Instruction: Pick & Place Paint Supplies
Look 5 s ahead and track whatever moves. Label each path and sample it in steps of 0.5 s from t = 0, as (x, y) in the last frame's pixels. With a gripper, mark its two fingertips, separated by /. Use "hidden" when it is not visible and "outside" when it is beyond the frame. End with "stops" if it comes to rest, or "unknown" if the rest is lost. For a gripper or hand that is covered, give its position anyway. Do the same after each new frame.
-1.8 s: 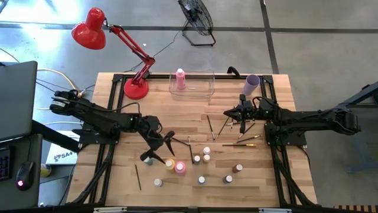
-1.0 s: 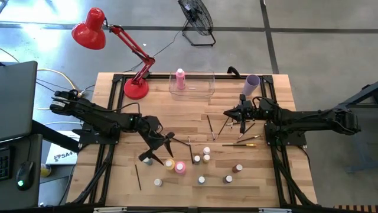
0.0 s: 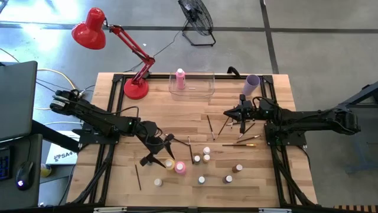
yellow paint bottle: (170, 164) (170, 165) (170, 165) (170, 165) (170, 165) (170, 165) (170, 165) (170, 165) (170, 166) (169, 162) (167, 149)
robot's left gripper: (174, 160)/(166, 168) (174, 160)/(166, 168) (176, 162)/(168, 170) (176, 163)/(168, 170) (176, 163)/(168, 170) (174, 165)/(168, 170) (173, 166)/(168, 170) (173, 165)/(169, 169) (173, 165)/(169, 169) (174, 159)/(170, 162) (168, 145)/(165, 149)

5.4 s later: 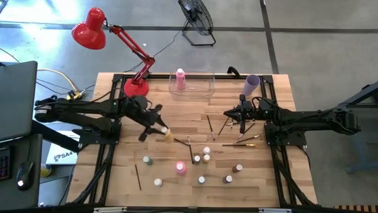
yellow paint bottle: (168, 135) (171, 110) (176, 92) (178, 85) (177, 82) (178, 83) stops
robot's left gripper: (168, 128)/(166, 133) (171, 101)/(172, 106) (172, 83)/(175, 87) (175, 73)/(178, 76) (176, 73)/(179, 76) (177, 76)/(180, 79) stops

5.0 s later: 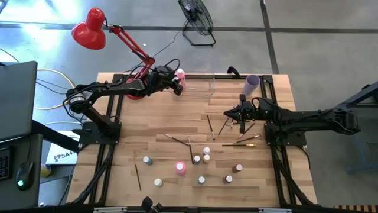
robot's left gripper: (177, 76)/(181, 79) (176, 76)/(181, 80) (176, 77)/(180, 81) (175, 76)/(181, 81) (180, 75)/(186, 81) (186, 67)/(192, 73) (188, 72)/(193, 79) (183, 80)/(187, 89) (171, 86)/(176, 95) (164, 98)/(166, 108) (163, 108)/(163, 119)

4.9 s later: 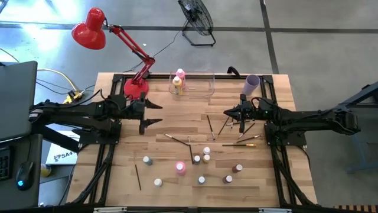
robot's left gripper: (163, 108)/(163, 119) (164, 108)/(164, 119) (164, 109)/(164, 120) (164, 112)/(163, 123) (167, 127)/(162, 138) (173, 146)/(165, 154) (177, 147)/(170, 156) (176, 154)/(168, 163) (177, 157)/(169, 166) (181, 155)/(174, 165) (185, 161)/(178, 170)

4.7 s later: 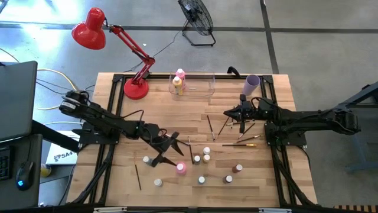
robot's left gripper: (183, 157)/(177, 167) (184, 161)/(177, 170) (184, 165)/(176, 174) (185, 163)/(178, 173) (187, 163)/(180, 172) (189, 165)/(182, 174) (189, 165)/(182, 174) (189, 166)/(182, 175) (188, 167)/(182, 176) stops

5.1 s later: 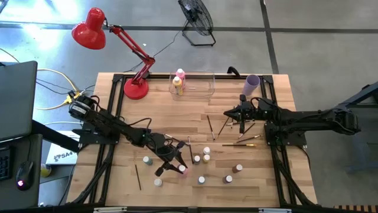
pink paint bottle: (183, 170) (184, 169) (182, 160) (179, 140) (185, 114) (194, 89) (199, 77) (198, 74) (198, 74) (198, 76) (199, 78)
robot's left gripper: (187, 170)/(183, 174) (187, 169)/(184, 174) (188, 156)/(186, 162) (185, 134)/(184, 139) (187, 104)/(188, 108) (195, 77)/(198, 81) (201, 65)/(204, 68) (199, 62)/(202, 65) (199, 63)/(202, 65) (198, 66)/(202, 68) (199, 66)/(203, 69)

